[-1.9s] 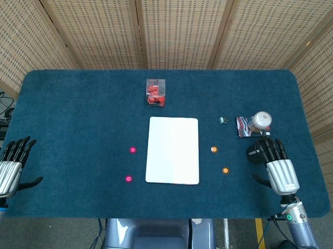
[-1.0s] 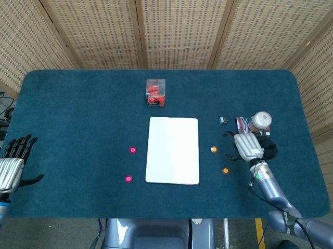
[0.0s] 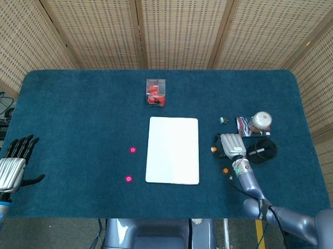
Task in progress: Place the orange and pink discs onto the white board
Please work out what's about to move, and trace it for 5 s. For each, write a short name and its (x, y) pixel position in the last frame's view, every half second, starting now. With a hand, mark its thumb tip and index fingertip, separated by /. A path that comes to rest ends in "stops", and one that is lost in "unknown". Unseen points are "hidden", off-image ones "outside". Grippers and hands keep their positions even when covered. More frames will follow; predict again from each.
orange disc: (214, 149) (214, 149) (214, 149) (214, 150) (199, 145) (184, 147) (178, 148) stops
right robot hand: (215, 153)/(215, 142) (215, 154)/(213, 145) (215, 153)/(213, 146) (215, 154)/(214, 146) (203, 149)/(202, 140) (203, 152)/(201, 138) (218, 164)/(218, 149) (228, 173)/(228, 161) (227, 175)/(226, 165) stops

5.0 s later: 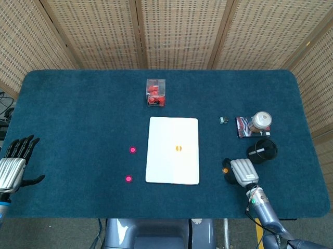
orange disc: (225, 170) (225, 171) (212, 165) (187, 161) (180, 162) stops
left robot hand: (45, 176)/(39, 139) (45, 175)/(40, 139) (45, 175)/(40, 139) (44, 175)/(39, 138) (44, 176)/(39, 138) (47, 177)/(43, 139) (58, 177)/(58, 142) (84, 175)/(95, 145) (110, 161)/(119, 143) (121, 157)/(128, 144) (127, 155)/(132, 145)
right robot hand: (226, 174)/(224, 167) (226, 175)/(225, 168) (213, 169)/(211, 161) (188, 166)/(185, 154) (187, 167)/(180, 145) (212, 168)/(208, 144) (252, 181)/(255, 150) (256, 183)/(260, 152) (257, 184)/(261, 150) stops

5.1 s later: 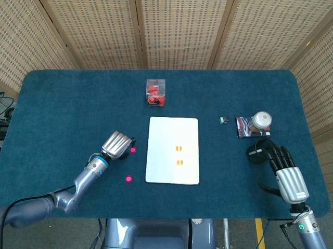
pink disc: (133, 150) (133, 150) (133, 150) (133, 149) (135, 147) (146, 144) (152, 147) (155, 148) stops
left robot hand: (128, 154)/(133, 145) (129, 154)/(134, 145) (130, 154)/(135, 146) (130, 153)/(135, 146) (133, 151)/(137, 144) (141, 149)/(148, 139) (144, 152)/(153, 138) (132, 156)/(141, 145) (114, 179)/(124, 171) (121, 183)/(131, 173) (123, 183)/(133, 174)

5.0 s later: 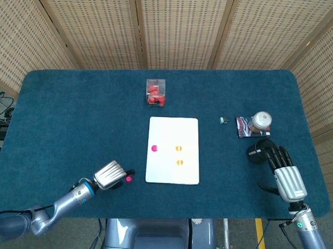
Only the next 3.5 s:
pink disc: (129, 178) (128, 179) (129, 177) (133, 170) (147, 164) (152, 161) stops
left robot hand: (123, 183)/(133, 174) (125, 183)/(133, 176) (127, 180)/(134, 174) (130, 173)/(137, 166) (144, 167)/(152, 160) (150, 165)/(157, 157) (151, 165)/(158, 158) (152, 164)/(161, 153)

